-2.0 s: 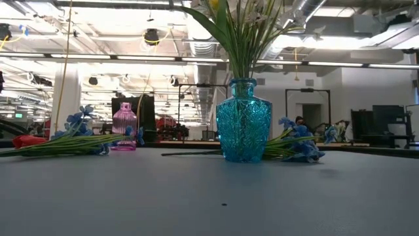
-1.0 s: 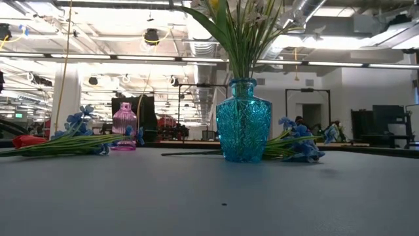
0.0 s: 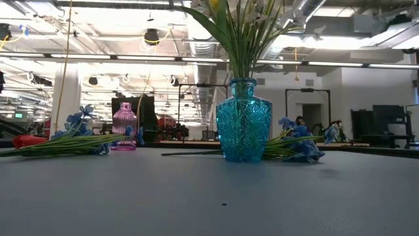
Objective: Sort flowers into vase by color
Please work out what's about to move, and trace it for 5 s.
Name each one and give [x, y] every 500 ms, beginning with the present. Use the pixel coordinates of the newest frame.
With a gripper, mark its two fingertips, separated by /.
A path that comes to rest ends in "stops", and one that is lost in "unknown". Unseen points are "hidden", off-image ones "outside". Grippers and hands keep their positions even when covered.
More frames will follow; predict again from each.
red tulip with leaves: hidden hidden [159, 8] [145, 34] [139, 46] [140, 49] [138, 59] [131, 75] [125, 84] stops
robot's left gripper: outside outside [167, 1]/[167, 1] [150, 47]/[150, 47] [141, 60]/[141, 60] [140, 63]/[140, 63] [138, 68]/[138, 68] [131, 90]/[131, 90] [130, 93]/[133, 92] [129, 97]/[134, 94] [104, 88]/[110, 84]

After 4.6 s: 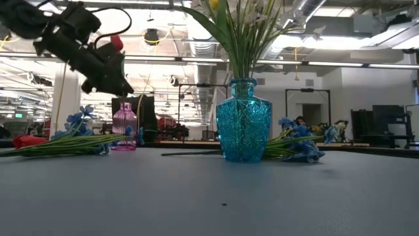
blue flower bunch: [77, 137] [77, 137] [77, 137] [77, 137] [76, 138] [98, 113] [121, 88] [144, 42] [152, 28] [155, 26] [150, 43]
robot's left gripper: [128, 95]/[133, 92] [97, 85]/[104, 80] [73, 76]/[81, 66] [54, 98]/[65, 85] [7, 155]/[23, 149] [5, 160]/[17, 158] [60, 146]/[60, 145] [141, 34]/[141, 34] [148, 10]/[148, 10] [148, 52]/[148, 52] [144, 69]/[144, 69]

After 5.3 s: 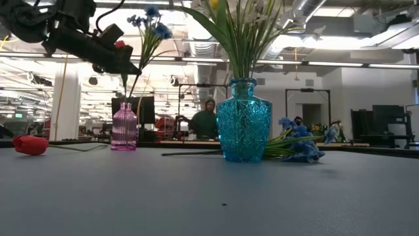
blue flower bunch: [147, 52] [148, 55] [150, 58] [147, 64] [144, 71] [144, 75] [139, 81] stops
robot's left gripper: [141, 73]/[141, 73] [143, 76]/[143, 76] [145, 79]/[145, 79] [141, 86]/[141, 86] [137, 91]/[137, 91] [136, 91]/[139, 90] [130, 85]/[133, 84] [126, 81]/[128, 77] [111, 78]/[110, 70] [67, 133]/[74, 132] [72, 147]/[83, 146]

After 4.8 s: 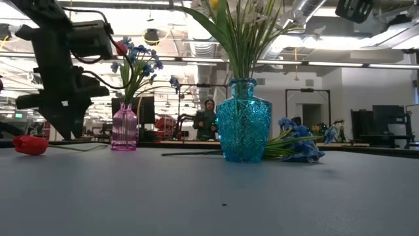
red tulip with thin stem: [51, 145] [51, 145] [43, 136] hidden hidden hidden hidden hidden hidden hidden hidden
robot's left gripper: [69, 138]/[77, 138] [61, 156]/[73, 155] [60, 147]/[60, 147] outside outside outside outside outside outside outside outside

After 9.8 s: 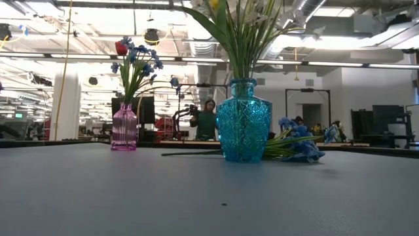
red tulip with thin stem: [134, 10] [143, 26] [144, 37] [141, 45] [138, 53] [134, 64] [133, 72] [134, 74] [136, 74] [136, 71] [136, 70]
robot's left gripper: outside [153, 11]/[153, 11] [154, 33]/[154, 33] [149, 44]/[149, 44] [141, 53]/[141, 53] [138, 68]/[138, 68] [137, 73]/[137, 73] [138, 84]/[138, 84] [140, 74]/[140, 74] [139, 75]/[141, 73] [135, 58]/[137, 56]

